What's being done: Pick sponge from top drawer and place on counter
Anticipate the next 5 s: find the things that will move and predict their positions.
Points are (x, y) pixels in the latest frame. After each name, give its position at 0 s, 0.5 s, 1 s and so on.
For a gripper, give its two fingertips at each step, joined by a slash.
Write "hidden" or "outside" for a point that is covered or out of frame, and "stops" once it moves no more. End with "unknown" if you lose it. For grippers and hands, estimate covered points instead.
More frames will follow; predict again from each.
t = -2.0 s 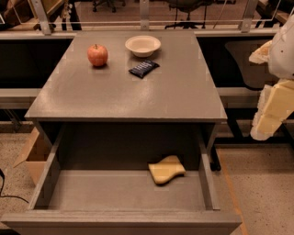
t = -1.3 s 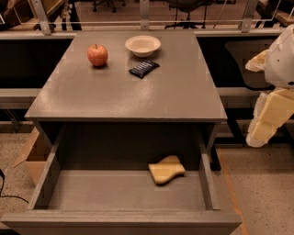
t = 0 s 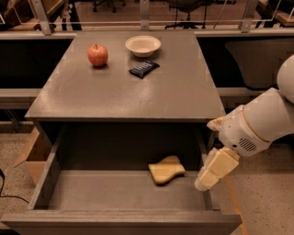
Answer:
yellow sponge: (167, 169) (167, 169) (167, 169) (167, 169) (167, 169) (167, 169) (167, 169) (167, 169) (165, 171) (162, 174) (162, 175)
robot gripper: (199, 187)/(208, 125) (198, 189)/(207, 129) (191, 196)/(204, 140) (185, 200)/(199, 148) (179, 197)/(194, 149) (172, 195)/(188, 149) (164, 192)/(181, 148) (159, 191)/(176, 148) (156, 189)/(171, 152) (155, 186)/(167, 157) (155, 185)/(166, 160)

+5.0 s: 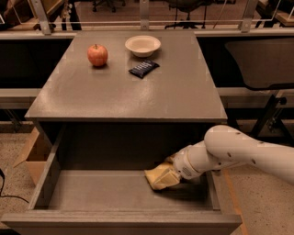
yellow sponge: (162, 175) (164, 173) (169, 168) (175, 162) (180, 155) (184, 145) (196, 121) (189, 100) (182, 79) (179, 70) (176, 68)
robot gripper: (155, 185)/(166, 160) (160, 181)/(168, 158) (166, 177)/(172, 153) (172, 171)/(178, 145) (178, 165)/(183, 137) (182, 155)/(187, 127) (193, 134)/(198, 102) (187, 111)/(192, 81) (182, 88)/(186, 61) (179, 77)/(183, 53) (177, 75)/(180, 52)

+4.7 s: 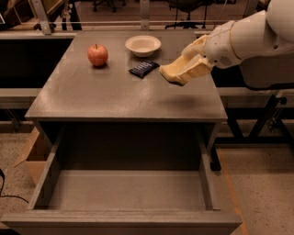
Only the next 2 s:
yellow sponge: (178, 70) (175, 67) (173, 70) (173, 74) (173, 78)
robot gripper: (178, 77)/(182, 53) (176, 73)/(179, 51) (174, 70)/(178, 50) (173, 68)/(177, 49) (171, 66)/(175, 49)

